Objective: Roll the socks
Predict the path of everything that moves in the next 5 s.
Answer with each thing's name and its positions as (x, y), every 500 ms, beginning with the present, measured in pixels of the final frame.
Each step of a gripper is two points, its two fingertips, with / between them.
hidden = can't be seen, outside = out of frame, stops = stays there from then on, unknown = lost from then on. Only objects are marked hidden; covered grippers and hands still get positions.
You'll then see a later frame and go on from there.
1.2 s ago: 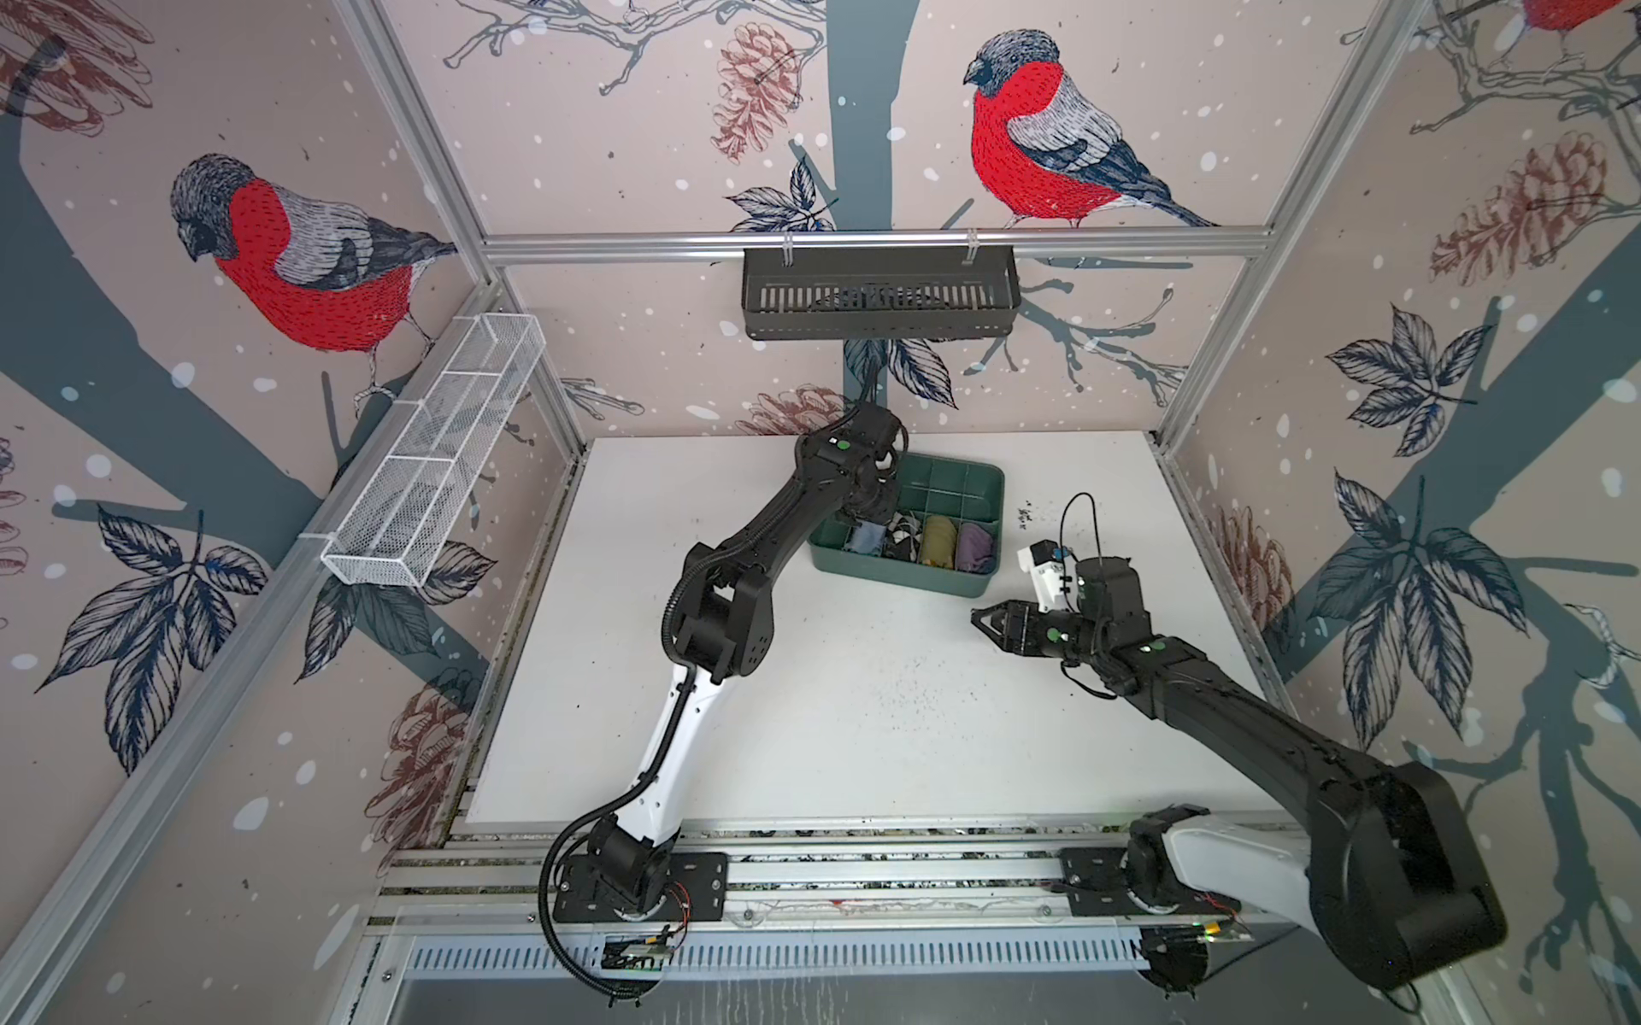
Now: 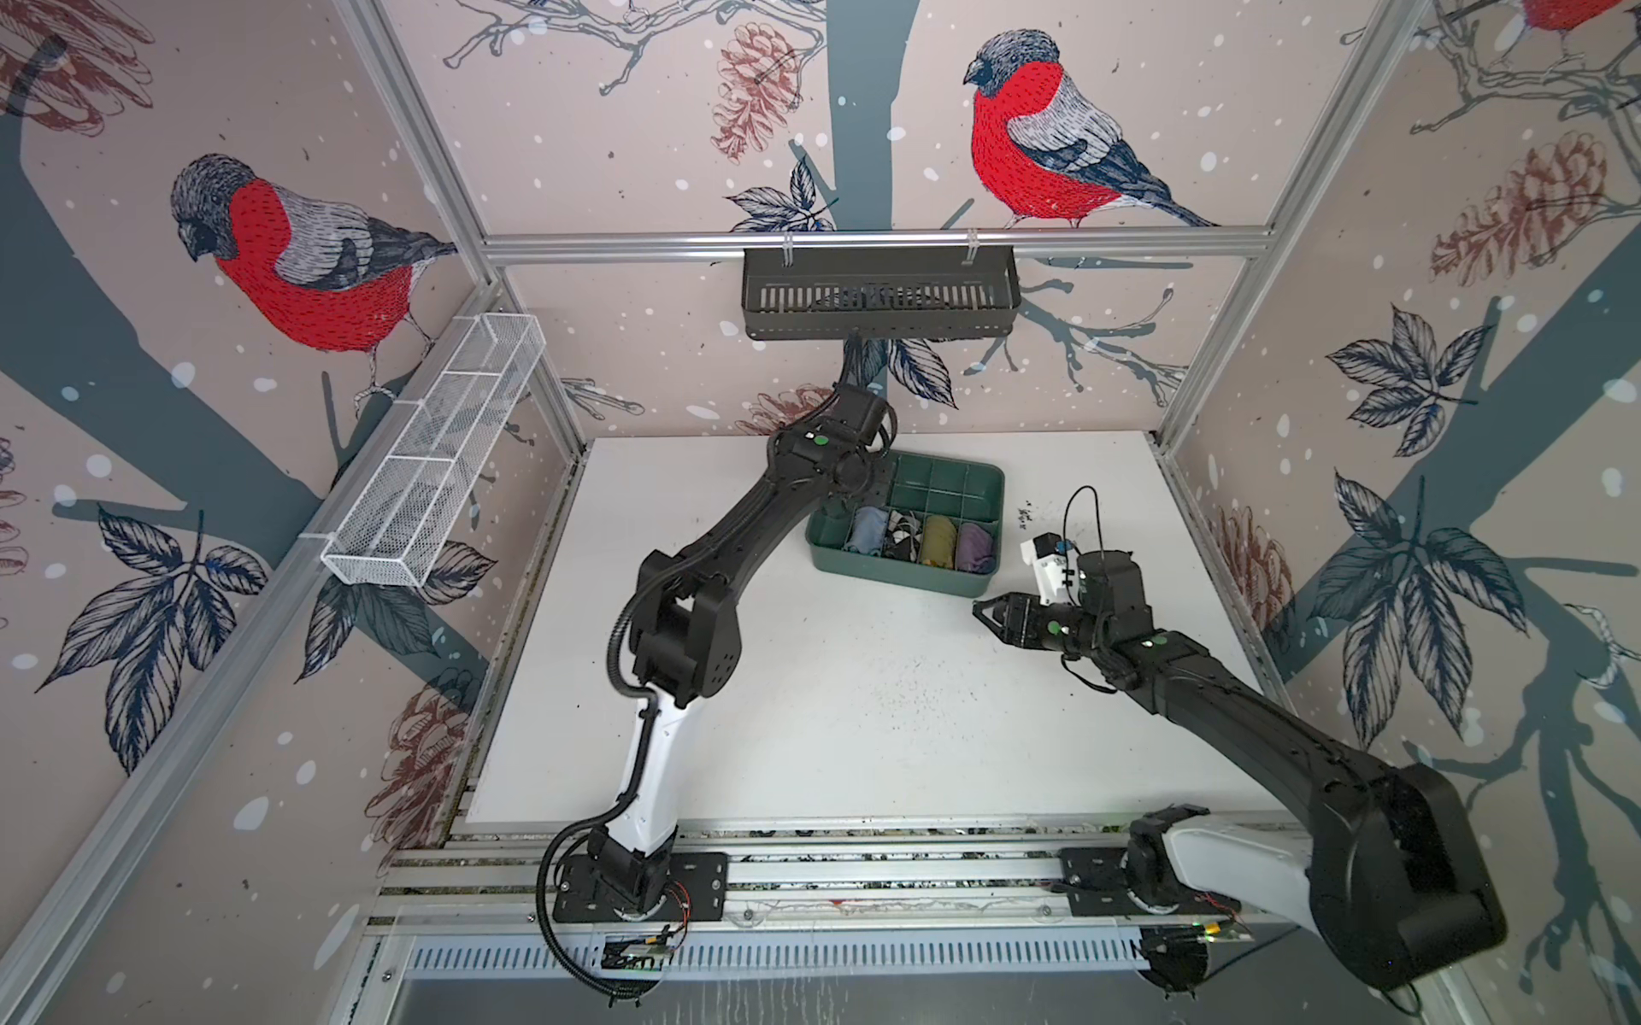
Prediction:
robot's left gripper: (860, 482)/(882, 487) (743, 478)/(780, 480) (629, 557)/(694, 545) (623, 606)/(684, 594) (622, 587)/(683, 574) stops
robot's right gripper: (977, 609)/(994, 611) (1029, 559)/(1052, 563) (1125, 559)/(1156, 574) (1129, 561)/(1166, 581) (1114, 573)/(1174, 596) (1121, 572)/(1182, 597) (1106, 563)/(1171, 582) stops

